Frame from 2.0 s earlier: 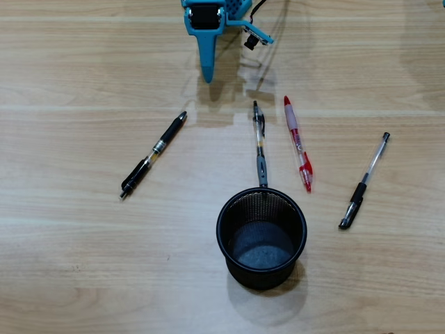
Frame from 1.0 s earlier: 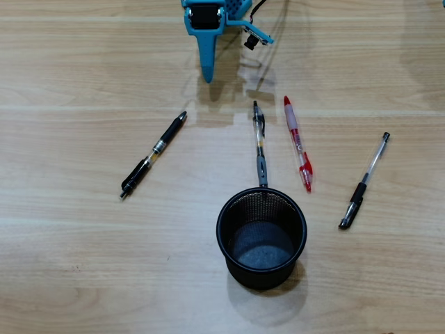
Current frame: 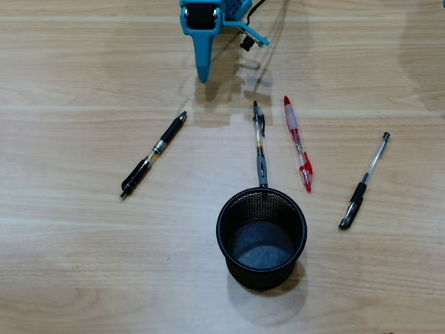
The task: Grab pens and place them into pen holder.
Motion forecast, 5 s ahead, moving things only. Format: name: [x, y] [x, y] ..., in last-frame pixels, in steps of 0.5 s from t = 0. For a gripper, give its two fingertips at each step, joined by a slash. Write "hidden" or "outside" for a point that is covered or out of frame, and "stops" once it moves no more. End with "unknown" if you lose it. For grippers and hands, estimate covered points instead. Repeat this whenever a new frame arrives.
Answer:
black retractable pen: [153, 155] [153, 155] [153, 155] [153, 155] [153, 155] [153, 155] [153, 155] [153, 155] [154, 154] [160, 146] [165, 138]
blue robot gripper: [203, 82]/[204, 81] [200, 82]/[201, 81] [201, 68]/[204, 68] [197, 72]/[202, 74] [169, 96]/[185, 98] [137, 130]/[170, 133] [133, 144]/[165, 152] [138, 149]/[168, 156] [141, 148]/[169, 156] [150, 142]/[176, 148] [159, 136]/[182, 140]

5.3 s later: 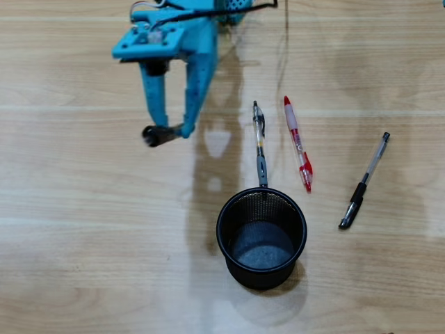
black retractable pen: [168, 133] [232, 183] [250, 228] [253, 251] stops
blue robot gripper: [164, 132]/[186, 136] [227, 193]/[248, 191] [241, 216]/[266, 211] [248, 210]/[269, 206] [259, 176]/[269, 176] [266, 147]/[276, 147] [273, 119]/[284, 118] [272, 109]/[286, 107] [260, 128]/[280, 125] [248, 148]/[274, 143] [248, 154]/[271, 149]

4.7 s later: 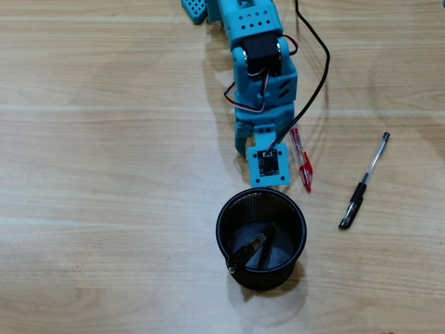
grey-grip pen: hidden hidden [264, 148] [246, 124] [247, 130] [257, 191] [262, 229] [272, 244] [275, 250] stops
blue robot gripper: [243, 155]/[272, 150] [251, 153]/[270, 149] [259, 151]/[269, 149] [241, 129]/[253, 127] [240, 139]/[255, 136] [251, 201]/[267, 198] [254, 229]/[271, 226] [249, 196]/[271, 191] [261, 173]/[282, 168] [283, 156]/[299, 152] [306, 140]/[316, 137]

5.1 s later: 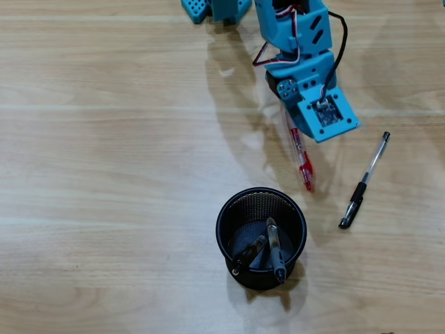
red pen: [298, 144] [298, 144] [298, 144] [298, 144] [300, 144] [303, 142] [306, 137] [264, 95] [260, 74] [275, 154] [268, 223]
blue robot gripper: [310, 137]/[320, 134] [294, 145]/[315, 138] [286, 141]/[311, 133] [284, 142]/[309, 134] [290, 143]/[309, 137] [296, 142]/[311, 137] [299, 140]/[312, 136] [256, 100]/[272, 97] [251, 90]/[271, 86] [266, 172]/[286, 167] [261, 234]/[278, 231]

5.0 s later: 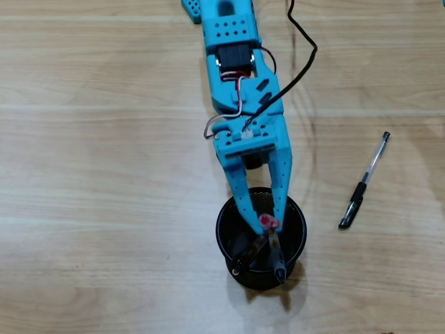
black retractable pen: [253, 250] [248, 247] [243, 244] stops
red pen: [268, 223] [264, 236] [259, 249] [257, 255] stops
clear pen with black cap: [364, 181] [364, 181] [364, 181] [364, 181] [364, 181] [364, 181] [364, 181] [364, 181] [364, 181] [366, 181] [377, 186]
blue robot gripper: [261, 234]/[278, 231] [267, 205]/[289, 199] [273, 175]/[300, 167] [311, 151]/[333, 144] [370, 130]/[379, 127] [381, 150]/[392, 147] [362, 173]/[382, 165] [349, 178]/[381, 167] [347, 177]/[382, 167] [365, 173]/[389, 164] [375, 170]/[390, 165]

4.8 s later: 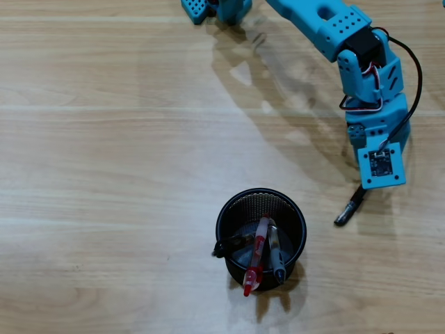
black retractable pen: [241, 242] [241, 242] [241, 242] [241, 242] [241, 242] [241, 242] [241, 242] [241, 242] [241, 243] [246, 248] [250, 253]
red pen: [257, 255] [257, 255] [257, 255] [257, 255] [257, 255] [257, 255] [257, 255] [257, 255] [258, 254] [263, 253] [266, 251]
clear pen with black cap: [368, 182] [391, 192] [377, 197] [363, 202] [348, 207] [320, 197] [294, 187] [278, 187] [268, 198] [262, 224] [258, 245]
blue robot gripper: [370, 172]/[389, 164] [382, 168]/[392, 165] [363, 174]/[374, 170] [344, 180]/[356, 175] [325, 186]/[337, 180] [288, 183]/[304, 179] [266, 190]/[284, 186] [257, 198]/[274, 194] [250, 201]/[266, 197] [248, 191]/[265, 189] [248, 173]/[261, 172]

